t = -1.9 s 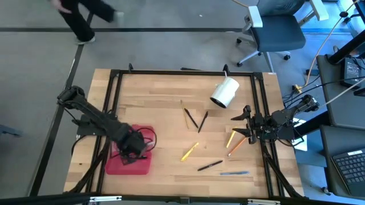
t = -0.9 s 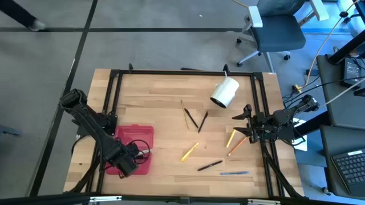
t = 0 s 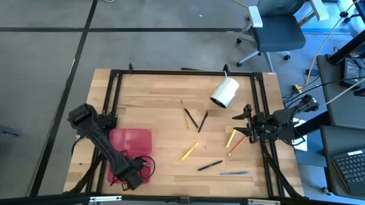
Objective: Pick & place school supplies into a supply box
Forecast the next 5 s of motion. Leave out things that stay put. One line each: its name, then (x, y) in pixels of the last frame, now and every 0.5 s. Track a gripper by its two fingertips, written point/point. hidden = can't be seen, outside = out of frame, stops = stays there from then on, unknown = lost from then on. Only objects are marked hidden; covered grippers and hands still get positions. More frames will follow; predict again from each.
robot's left gripper: (125, 171)/(126, 174) (121, 171)/(121, 174) (120, 170)/(120, 173) (117, 168)/(118, 174) (113, 168)/(114, 174) (132, 148)/(135, 153) (164, 124)/(167, 128) (169, 113)/(172, 117) (182, 127)/(183, 133) (180, 133)/(180, 139) (175, 129)/(175, 134)
robot's right gripper: (234, 128)/(232, 119) (234, 128)/(232, 118) (234, 127)/(233, 118) (234, 127)/(233, 118) (234, 127)/(233, 118) (234, 127)/(233, 118) (233, 128)/(232, 119) (232, 129)/(232, 119) (228, 135)/(227, 125) (226, 148)/(224, 139) (231, 159)/(229, 150)

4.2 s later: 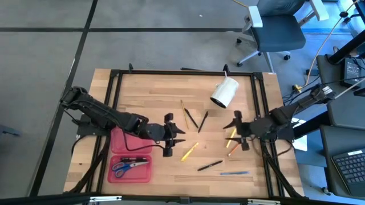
robot's left gripper: (185, 133)/(185, 139) (176, 131)/(176, 136) (175, 129)/(175, 134) stops
robot's right gripper: (225, 140)/(223, 130) (228, 154)/(225, 145) (230, 159)/(229, 150) (231, 158)/(228, 150) (230, 158)/(227, 150) (230, 158)/(228, 154) (230, 158)/(228, 155) (229, 157)/(227, 154) (228, 156)/(228, 156) stops

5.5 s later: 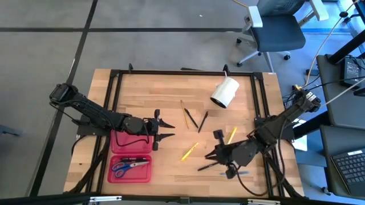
orange pen: hidden (191, 150) (181, 137) (176, 136) (176, 136) (174, 137) (158, 143) (139, 157) (128, 165) stops
robot's left gripper: (175, 128)/(175, 134) (176, 131)/(175, 137) (176, 135)/(174, 141) (176, 134)/(174, 140) (175, 138)/(175, 138) (174, 137)/(174, 138) (155, 146)/(154, 146) (132, 162)/(132, 162) (129, 164)/(129, 165) (132, 160)/(132, 163) (131, 166)/(131, 168)
robot's right gripper: (206, 158)/(205, 158) (190, 151)/(189, 150) (179, 137)/(179, 137) (175, 137)/(175, 137) (176, 137)/(175, 136) (182, 144)/(180, 138) (199, 145)/(197, 138) (199, 139)/(199, 132) (209, 143)/(210, 136) (218, 158)/(218, 152) (227, 170)/(227, 166)

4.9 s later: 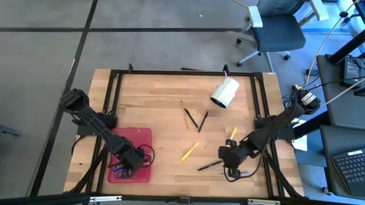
light blue pen: (234, 173) (234, 173) (234, 173) (234, 173) (234, 173) (234, 173) (234, 170) (232, 171) (209, 156) (193, 149) (190, 149)
robot's left gripper: (130, 165)/(130, 166) (136, 173)/(136, 174) (165, 174)/(165, 174) (175, 160)/(175, 160) (179, 153)/(179, 153) (179, 152)/(179, 153) (179, 154)/(179, 154) (180, 153)/(180, 153) (183, 151)/(183, 153) (186, 147)/(184, 156) (187, 149)/(186, 155)
robot's right gripper: (224, 167)/(224, 163) (240, 173)/(240, 170) (240, 176)/(241, 171) (243, 181)/(244, 172) (242, 176)/(243, 168) (243, 175)/(242, 168) (243, 171)/(243, 170) (238, 171)/(238, 170) (210, 155)/(210, 154) (194, 149)/(194, 147) (189, 148)/(189, 147)

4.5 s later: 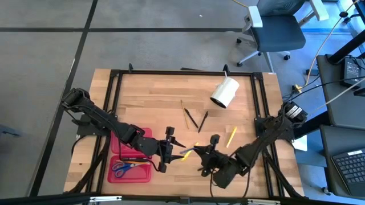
light blue pen: (193, 149) (190, 149) (188, 149) hidden hidden (136, 161) (136, 165) (136, 167) stops
robot's left gripper: (186, 147)/(184, 156) (187, 149)/(186, 155) (187, 148)/(187, 149) (179, 144)/(179, 144) (158, 150)/(158, 150) (144, 153)/(144, 153) (134, 166)/(134, 166) (131, 168)/(132, 170) (131, 169)/(131, 171) (153, 146)/(154, 148) (154, 146)/(155, 148)
robot's right gripper: (194, 149)/(194, 147) (189, 148)/(189, 147) (189, 151)/(189, 147) (208, 161)/(209, 151) (215, 163)/(216, 153) (209, 153)/(211, 144) (208, 152)/(210, 142) (208, 154)/(209, 144) (208, 154)/(209, 144) (226, 143)/(231, 135) (232, 134)/(240, 130)

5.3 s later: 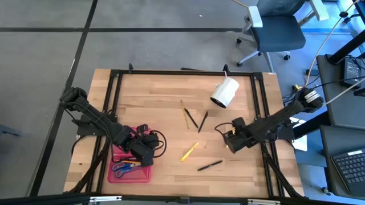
yellow highlighter: (232, 137) (232, 137) hidden hidden hidden (188, 137) (181, 142) (178, 143) (178, 143) (171, 146) (155, 154)
robot's left gripper: (155, 145)/(155, 147) (155, 145)/(155, 147) (155, 146)/(156, 148) (167, 148)/(167, 150) (178, 145)/(178, 148) (183, 145)/(182, 150) (187, 144)/(186, 149) (186, 145)/(186, 149) (186, 147)/(186, 148) (177, 146)/(177, 147) (153, 156)/(153, 157)
robot's right gripper: (230, 134)/(238, 132) (230, 133)/(237, 131) (232, 132)/(235, 131) (232, 132)/(234, 131) (210, 131)/(211, 130) (185, 139)/(186, 136) (179, 144)/(179, 141) (177, 145)/(178, 142) (178, 147)/(178, 142) (192, 156)/(192, 145) (197, 138)/(198, 129)

